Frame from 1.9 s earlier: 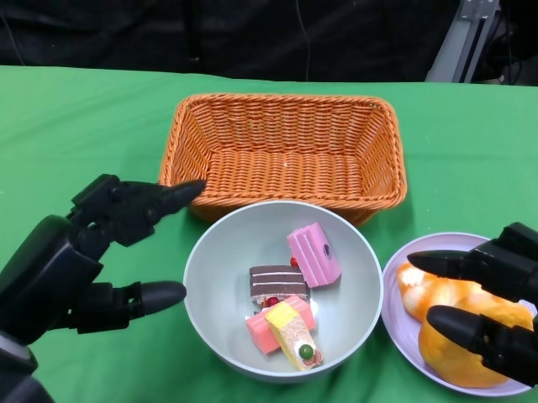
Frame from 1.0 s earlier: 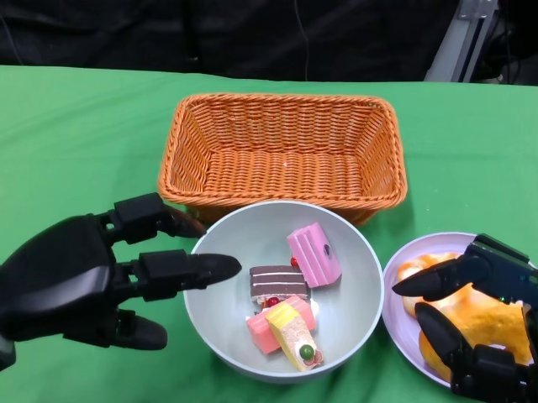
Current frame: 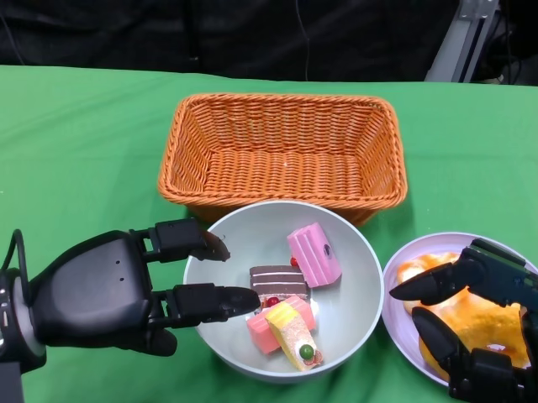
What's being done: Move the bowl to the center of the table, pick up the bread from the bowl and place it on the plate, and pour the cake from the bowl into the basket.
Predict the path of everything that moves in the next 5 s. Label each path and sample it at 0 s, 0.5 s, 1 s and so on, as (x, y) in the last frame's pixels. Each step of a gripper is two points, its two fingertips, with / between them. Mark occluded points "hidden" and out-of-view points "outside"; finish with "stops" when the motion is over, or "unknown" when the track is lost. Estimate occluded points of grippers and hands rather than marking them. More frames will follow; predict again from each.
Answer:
pale green bowl: (283, 291) (283, 291) (283, 291) (283, 291) (282, 292) (282, 305) (272, 303) (264, 291) (267, 239) (261, 217) (266, 193)
magenta cake slice: (314, 254) (314, 254) (314, 254) (314, 254) (311, 254) (310, 268) (299, 262) (291, 243) (292, 191) (278, 170) (277, 150)
chocolate cake slice: (278, 285) (278, 285) (278, 285) (278, 285) (276, 286) (274, 299) (262, 296) (254, 283) (259, 240) (245, 219) (249, 202)
yellow cake slice: (293, 336) (293, 336) (293, 336) (293, 336) (292, 337) (290, 352) (285, 351) (282, 339) (295, 286) (290, 263) (298, 231)
salmon pink cake slice: (280, 324) (280, 324) (280, 324) (280, 324) (279, 325) (277, 339) (267, 338) (262, 327) (276, 282) (265, 260) (274, 239)
left gripper: (175, 346)/(258, 301) (172, 338)/(251, 302) (174, 328)/(241, 302) (182, 324)/(245, 305) (195, 326)/(250, 315) (202, 337)/(228, 341) (192, 343)/(203, 347) (182, 342)/(186, 343) (183, 316)/(188, 310) (179, 298)/(190, 290) (194, 278)/(204, 261)
right gripper: (413, 310)/(390, 293) (412, 311)/(389, 294) (411, 313)/(387, 296) (410, 314)/(386, 297) (412, 321)/(389, 304) (416, 325)/(394, 306) (414, 316)/(393, 297) (409, 306)/(390, 287) (410, 304)/(389, 287) (442, 270)/(438, 235) (440, 276)/(446, 228)

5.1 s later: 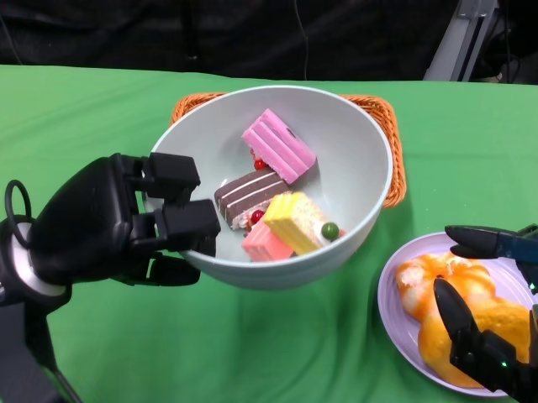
pale green bowl: (268, 187) (278, 161) (291, 140) (312, 134) (334, 134) (334, 120) (323, 88) (315, 88) (295, 81) (283, 83) (260, 83)
magenta cake slice: (278, 146) (279, 129) (284, 117) (302, 116) hidden hidden hidden hidden hidden hidden hidden
chocolate cake slice: (251, 198) (260, 174) (273, 154) (287, 144) hidden hidden hidden hidden hidden hidden (256, 182)
yellow cake slice: (301, 224) (311, 185) (324, 151) (339, 132) hidden hidden hidden hidden (237, 179) (237, 173) (235, 165)
salmon pink cake slice: (277, 234) (288, 200) (303, 170) hidden hidden hidden hidden hidden hidden hidden hidden
left gripper: (198, 274)/(208, 254) (221, 247)/(232, 214) (248, 222)/(259, 175) (271, 204)/(276, 152) (301, 195)/(298, 135) (311, 174)/(298, 117) (305, 138)/(283, 89) (297, 132)/(272, 88) (268, 103)/(240, 74) (243, 92)/(225, 76) (218, 85)/(203, 73)
right gripper: (437, 280)/(446, 229) (428, 291)/(434, 241) (419, 300)/(420, 254) (416, 301)/(415, 260) (416, 303)/(414, 264) (415, 306)/(412, 268) (417, 308)/(413, 272) stops

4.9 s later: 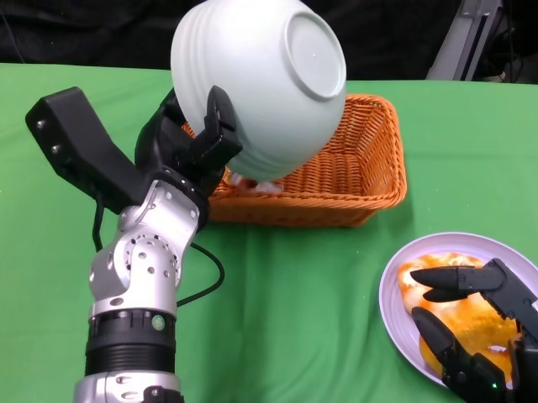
pale green bowl: (257, 86) (271, 72) (282, 53) (283, 67) (287, 112) (281, 198) (275, 269) (264, 298) (256, 304) stops
left gripper: (215, 86)/(202, 76) (228, 77)/(209, 61) (242, 71)/(214, 42) (251, 120)/(226, 69) (240, 203)/(229, 150) (217, 294)/(224, 264) (205, 350)/(225, 338) (199, 357)/(220, 356) (192, 351)/(220, 339) (188, 350)/(238, 294) (185, 350)/(255, 248)

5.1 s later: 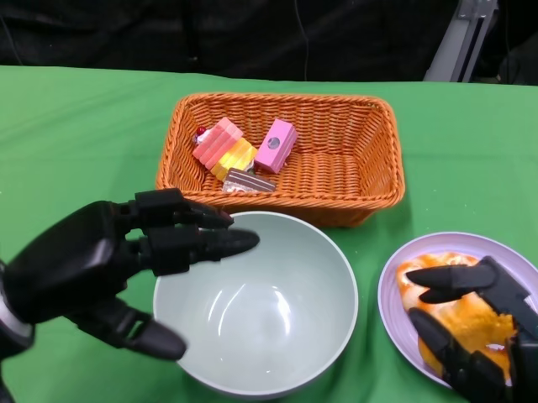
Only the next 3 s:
left gripper: (184, 350)/(258, 239) (219, 313)/(250, 207) (231, 298)/(255, 195) (242, 286)/(259, 195) (241, 278)/(253, 204) (230, 285)/(240, 248) (212, 302)/(226, 297)
right gripper: (409, 310)/(407, 275) (390, 330)/(382, 286) (376, 335)/(366, 279) (363, 340)/(350, 272) (359, 338)/(347, 268) (364, 328)/(348, 286) (375, 316)/(353, 316)

